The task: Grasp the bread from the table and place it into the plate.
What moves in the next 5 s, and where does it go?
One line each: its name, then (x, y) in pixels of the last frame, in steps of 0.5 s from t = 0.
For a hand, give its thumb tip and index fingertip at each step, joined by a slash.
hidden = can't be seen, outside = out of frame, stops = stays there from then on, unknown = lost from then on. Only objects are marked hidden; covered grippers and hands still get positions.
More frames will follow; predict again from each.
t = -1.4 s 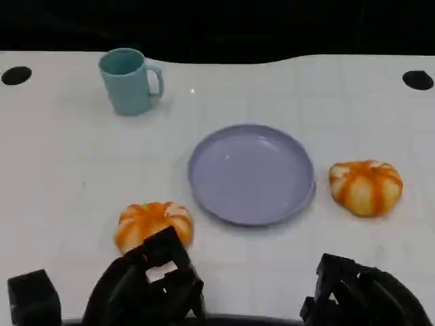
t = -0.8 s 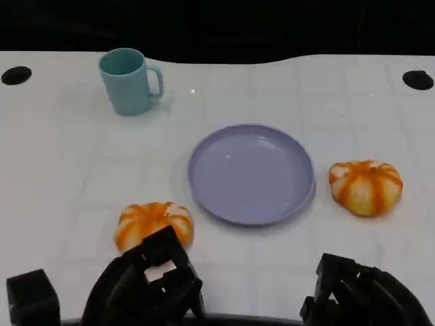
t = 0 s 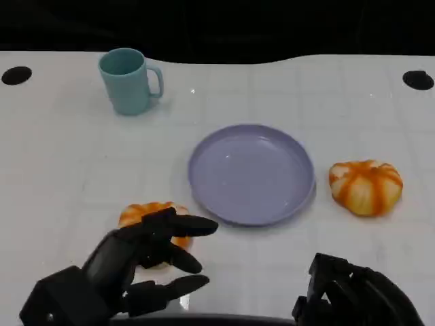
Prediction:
orange striped bread roll: (154, 234) (154, 234) (154, 234) (154, 234) (154, 234) (154, 233) (154, 230) (156, 227) (162, 217) (165, 192) (185, 174)
left robot hand: (207, 279)/(216, 226) (178, 275)/(191, 197) (167, 273)/(181, 190) (164, 268)/(179, 196) (162, 262)/(177, 203) (162, 256)/(177, 207) (169, 252)/(178, 209) (176, 249)/(179, 206) (179, 245)/(182, 208) (182, 223)/(185, 188) (200, 205)/(203, 168)

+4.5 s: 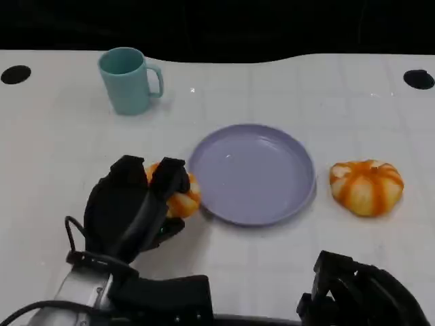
orange striped bread roll: (165, 192) (185, 174) (212, 157) (228, 163) (232, 173) (232, 178) (232, 182) stops
left robot hand: (182, 223)/(185, 188) (200, 205)/(203, 168) (223, 185)/(231, 149) (237, 189)/(250, 153) (237, 201)/(260, 156) (240, 204)/(257, 149) (243, 208)/(255, 143) (232, 239)/(228, 203) (220, 262)/(210, 244) (210, 276)/(202, 263) (203, 287)/(195, 278)

